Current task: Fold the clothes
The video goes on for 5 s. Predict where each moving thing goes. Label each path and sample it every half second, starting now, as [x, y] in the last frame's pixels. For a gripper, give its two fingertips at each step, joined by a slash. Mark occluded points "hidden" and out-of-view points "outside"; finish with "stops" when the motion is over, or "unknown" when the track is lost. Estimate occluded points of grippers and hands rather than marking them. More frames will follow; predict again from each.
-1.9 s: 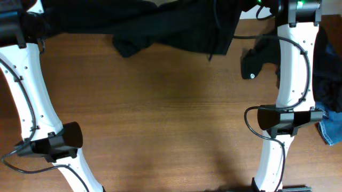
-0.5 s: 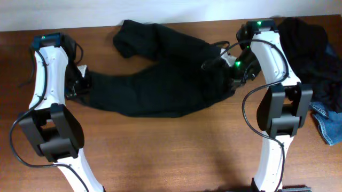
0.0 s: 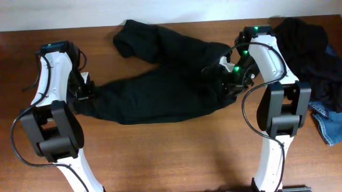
black trousers: [169, 81] [169, 81] [168, 82] [168, 82] [168, 82] [168, 82] [168, 82] [169, 82] [169, 81] [165, 79] [159, 78]
robot's left gripper: [76, 112]/[97, 108] [74, 99]/[100, 95] [89, 63]/[115, 63] [93, 34]/[117, 29] [109, 47]/[125, 39] [113, 49]/[123, 44] [114, 56]/[125, 52] [124, 46]/[136, 43] [132, 52]/[133, 52] [94, 25]/[96, 25] [64, 40]/[79, 44]
robot's right gripper: [222, 98]/[228, 98] [215, 84]/[232, 82] [204, 57]/[221, 55] [198, 53]/[215, 49] stops

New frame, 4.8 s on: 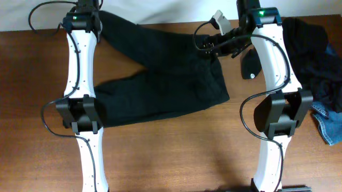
robot's left gripper: [76, 32]/[78, 33] [52, 46]/[69, 48] [54, 36]/[65, 34] [78, 15]/[78, 15] [91, 59]/[91, 59] [93, 58]/[93, 58] [92, 51]/[92, 51] [66, 48]/[66, 48] [60, 23]/[60, 23] [64, 27]/[77, 21] [76, 26]/[76, 25]
robot's right gripper: [198, 55]/[215, 51] [199, 55]/[216, 51] [201, 47]/[211, 43] [200, 49]/[201, 49] [201, 51]/[201, 51] [201, 54]/[202, 54] [202, 55]/[202, 55] [202, 54]/[202, 54] [202, 55]/[202, 54] [197, 57]/[206, 53] [197, 57]/[206, 54]

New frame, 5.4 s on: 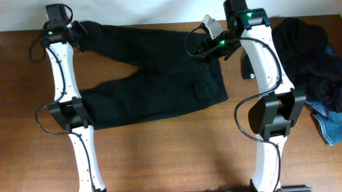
black trousers: [153, 76] [152, 78] [150, 80] stops
robot's left gripper: [78, 34]/[78, 34] [72, 35]/[72, 35] [68, 31]/[68, 31] [65, 63]/[83, 55] [56, 49]/[80, 37] [73, 22]/[82, 19] [100, 47]/[100, 47] [106, 68]/[106, 68] [123, 61]/[123, 61] [130, 56]/[130, 56] [124, 41]/[130, 41]
robot's right gripper: [195, 59]/[208, 53] [195, 58]/[209, 53] [195, 59]/[209, 53] [193, 56]/[209, 50] [190, 45]/[209, 37] [187, 37]/[202, 32] [186, 41]/[201, 36] [186, 42]/[201, 37] [188, 43]/[203, 38] [194, 49]/[194, 49] [193, 57]/[193, 57]

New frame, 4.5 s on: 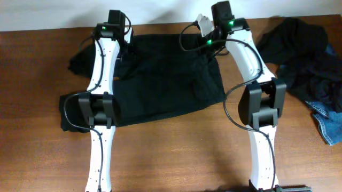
black trousers: [149, 81] [149, 81] [149, 81] [150, 81] [151, 80] [155, 79] [160, 78] [162, 77] stops
robot's left gripper: [130, 56]/[130, 56] [124, 41]/[130, 41] [113, 40]/[137, 40] [108, 39]/[132, 39] [100, 39]/[124, 39] [99, 41]/[124, 41] [99, 41]/[124, 41] [100, 38]/[124, 38] [83, 29]/[106, 27] [92, 38]/[112, 36] [94, 39]/[111, 34]
robot's right gripper: [194, 49]/[194, 49] [193, 57]/[193, 57] [208, 58]/[208, 58] [215, 57]/[215, 57] [181, 57]/[191, 53] [178, 63]/[189, 58] [186, 65]/[197, 61] [195, 61]/[211, 57] [202, 44]/[221, 41] [211, 39]/[230, 38] [217, 32]/[235, 30]

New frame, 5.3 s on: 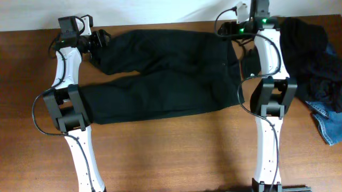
robot's left gripper: [95, 38]/[110, 34] [95, 38]/[109, 34] [103, 36]/[103, 36] [92, 28]/[92, 28] [88, 32]/[89, 31] [86, 42]/[101, 36] [93, 49]/[107, 42] [92, 51]/[106, 44] [103, 44]/[107, 42] [98, 34]/[98, 34] [96, 41]/[96, 41]
robot's right gripper: [218, 33]/[235, 32] [215, 37]/[230, 36] [216, 40]/[217, 40] [216, 36]/[218, 36] [215, 39]/[216, 39] [213, 40]/[214, 39] [213, 40]/[214, 39] [213, 40]/[214, 39] [213, 40]/[214, 39] [211, 39]/[212, 38] [210, 42]/[211, 42]

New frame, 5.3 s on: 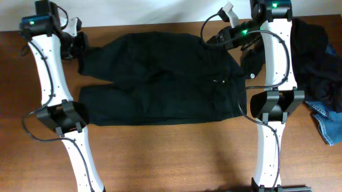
black trousers: [164, 81] [164, 78] [165, 76] [165, 77] [165, 79] [167, 83] [170, 87] [176, 90] [176, 89] [174, 87] [172, 84]
robot's left gripper: [90, 53]/[90, 53] [88, 38]/[88, 38] [93, 32]/[93, 32] [96, 40]/[96, 40] [94, 44]/[94, 44] [97, 51]/[97, 51] [99, 63]/[99, 63] [103, 94]/[103, 94] [91, 108]/[92, 108] [88, 87]/[88, 87] [76, 80]/[102, 78]
robot's right gripper: [210, 46]/[211, 46] [212, 43]/[213, 42] [211, 38]/[212, 37] [212, 37]/[212, 36] [206, 39]/[206, 39] [210, 46]/[211, 46] [213, 47]/[214, 47] stops

